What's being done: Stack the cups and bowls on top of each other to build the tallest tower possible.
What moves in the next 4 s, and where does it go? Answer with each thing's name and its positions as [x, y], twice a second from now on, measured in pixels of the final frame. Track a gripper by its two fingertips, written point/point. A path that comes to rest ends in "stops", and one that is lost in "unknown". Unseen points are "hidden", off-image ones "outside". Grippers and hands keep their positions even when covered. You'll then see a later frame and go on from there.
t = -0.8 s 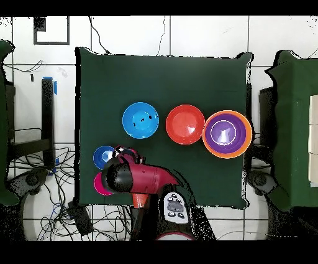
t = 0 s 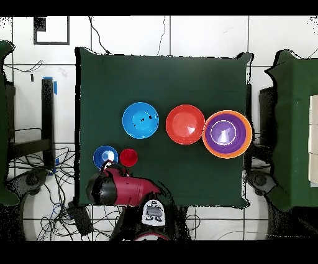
red plastic cup: [129, 157] [129, 157] [129, 157] [129, 157] [129, 158] [131, 161] [132, 164] [132, 163] [134, 163]
gripper: [117, 163]/[125, 168] [126, 164]/[134, 170] [130, 163]/[137, 169] [129, 162]/[137, 168] [130, 163]/[137, 169] [133, 168]/[140, 173] [135, 171]/[142, 176] [136, 170]/[143, 175] [140, 168]/[147, 174]

